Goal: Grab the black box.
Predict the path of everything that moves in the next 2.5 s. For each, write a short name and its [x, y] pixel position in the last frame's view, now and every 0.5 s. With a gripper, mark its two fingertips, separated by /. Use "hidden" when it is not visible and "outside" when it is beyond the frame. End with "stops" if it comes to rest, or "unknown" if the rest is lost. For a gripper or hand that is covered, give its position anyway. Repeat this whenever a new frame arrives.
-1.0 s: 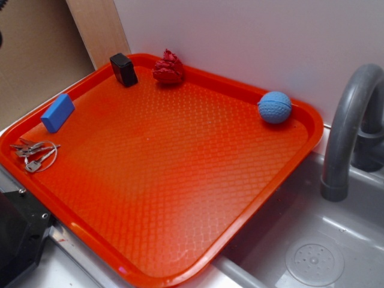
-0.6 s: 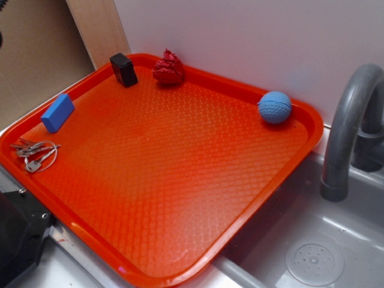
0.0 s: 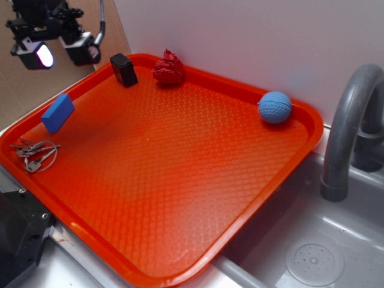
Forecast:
black box: [124, 70] [124, 70] [124, 70] [120, 72] [118, 72] [108, 69]
robot's right gripper: [44, 65]/[82, 61] [63, 61]/[98, 42] [90, 64]/[124, 48] [101, 73]/[126, 64] [103, 76]/[123, 68] [100, 74]/[123, 71]

